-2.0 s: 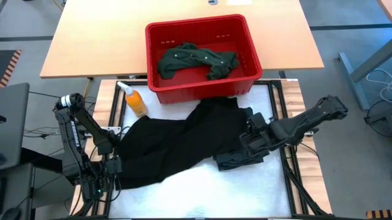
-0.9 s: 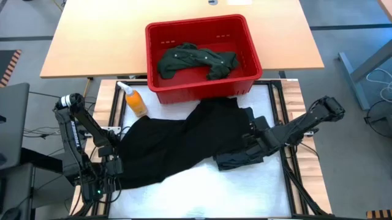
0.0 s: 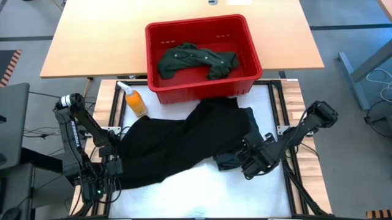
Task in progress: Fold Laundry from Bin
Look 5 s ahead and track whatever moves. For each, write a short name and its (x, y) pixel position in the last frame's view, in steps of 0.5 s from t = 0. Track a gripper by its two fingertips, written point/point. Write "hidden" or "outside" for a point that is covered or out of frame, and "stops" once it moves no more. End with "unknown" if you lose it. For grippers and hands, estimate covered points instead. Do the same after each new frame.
black trousers: (179, 142) (179, 142) (179, 142) (179, 142) (179, 142) (182, 142) (188, 141) (194, 140) (194, 140) (200, 136) (188, 114)
robot's left gripper: (120, 169)/(120, 169) (124, 154)/(124, 154) (121, 150)/(123, 156) (137, 184)/(135, 191) (143, 181)/(143, 187) (148, 178)/(148, 178) (145, 177)/(145, 177) (141, 174)/(141, 174) (141, 174)/(141, 174) (152, 159)/(152, 159) (139, 107)/(139, 107)
robot's right gripper: (248, 141)/(248, 141) (255, 132)/(255, 132) (254, 128)/(254, 128) (252, 127)/(252, 127) (251, 127)/(251, 127) (252, 130)/(253, 130) (255, 139)/(256, 138) (246, 142)/(245, 136) (246, 139)/(245, 133) (255, 127)/(255, 126) (265, 81)/(265, 80)

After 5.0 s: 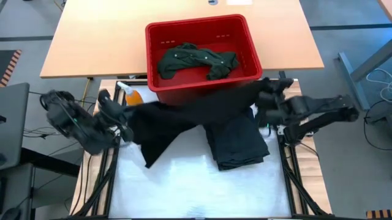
black trousers: (188, 114) (187, 109) (196, 130) (198, 154) (202, 163) (201, 163) stops
robot's left gripper: (139, 107)/(139, 107) (126, 89)/(126, 89) (140, 159)/(140, 159) (152, 210)/(152, 210) outside outside (157, 184)/(157, 190) (144, 157)/(147, 161) (146, 140)/(149, 144) (147, 143)/(150, 147) (148, 146)/(149, 148)
robot's right gripper: (265, 81)/(265, 80) (270, 58)/(270, 58) (260, 113)/(260, 113) (274, 159)/(274, 159) (281, 166)/(281, 166) (282, 168)/(282, 162) (261, 147)/(263, 138) (246, 111)/(252, 105) (249, 107)/(256, 103) (248, 104)/(255, 102) (242, 109)/(248, 106)

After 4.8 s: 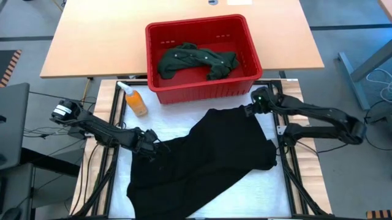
black trousers: (199, 165) (199, 164) (199, 162) (197, 161) (199, 167) (201, 174) (200, 178) stops
robot's left gripper: (147, 144)/(150, 148) (148, 147)/(148, 147) (146, 144)/(146, 144) (147, 144)/(147, 144) (143, 162)/(143, 162) (144, 187)/(144, 187) (153, 211)/(153, 211) (146, 210)/(147, 213) (144, 196)/(146, 199) (154, 198)/(155, 202) (163, 190)/(163, 194)
robot's right gripper: (246, 107)/(252, 105) (244, 108)/(245, 108) (251, 104)/(251, 104) (251, 108)/(252, 108) (262, 117)/(263, 116) (264, 129)/(264, 128) (273, 141)/(273, 141) (270, 145)/(271, 141) (252, 143)/(252, 138) (249, 146)/(249, 141) (245, 167)/(245, 161)

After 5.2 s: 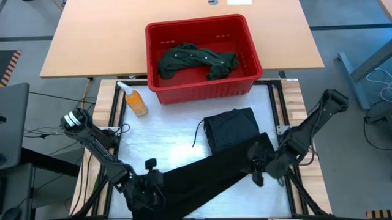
folded dark drawstring garment: (236, 139) (236, 139) (236, 137) (235, 127) (234, 121) stops
robot's left gripper: (168, 178)/(169, 182) (186, 171)/(187, 175) (188, 174)/(189, 177) (185, 175)/(186, 179) (181, 172)/(182, 175) (181, 169)/(182, 172) (180, 171)/(181, 175) (181, 174)/(181, 177) (183, 171)/(184, 174) (182, 172)/(182, 176) (158, 197)/(158, 201)
robot's right gripper: (240, 171)/(240, 164) (232, 140)/(235, 136) (238, 139)/(240, 136) (239, 128)/(242, 125) (238, 111)/(241, 109) (233, 129)/(235, 126) (236, 156)/(237, 152) (242, 165)/(244, 162) (244, 185)/(246, 181) (223, 172)/(224, 168) (221, 169)/(222, 165)

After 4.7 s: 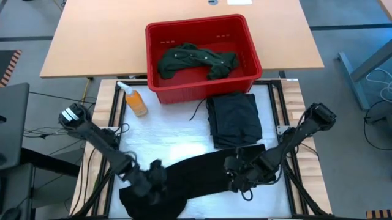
black trousers: (197, 180) (198, 178) (201, 176) (202, 171) (202, 168) stops
robot's left gripper: (171, 184)/(171, 187) (150, 190)/(150, 193) (155, 165)/(155, 166) (151, 156)/(151, 158) (157, 161)/(157, 162) (144, 168)/(144, 169) (145, 161)/(144, 169) (144, 158)/(143, 164) (141, 158)/(141, 158) stops
robot's right gripper: (221, 171)/(222, 167) (225, 167)/(226, 163) (240, 182)/(241, 178) (249, 176)/(250, 172) (228, 190)/(227, 185) (224, 191)/(223, 186) (223, 190)/(223, 184) (246, 191)/(246, 186) (271, 181)/(274, 174) (273, 174)/(278, 167) (275, 172)/(279, 168)

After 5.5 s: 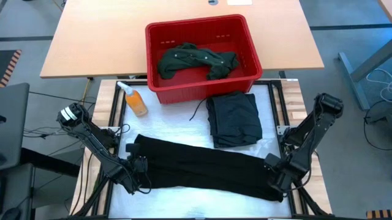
robot's right gripper: (277, 171)/(278, 171) (286, 174)/(286, 174) (285, 190)/(285, 190) (283, 205)/(284, 205) (286, 204)/(287, 201) (268, 176)/(271, 172) (266, 171)/(267, 168) (266, 169)/(266, 169) (270, 163)/(271, 162) (267, 169)/(269, 162) (268, 167)/(268, 167)

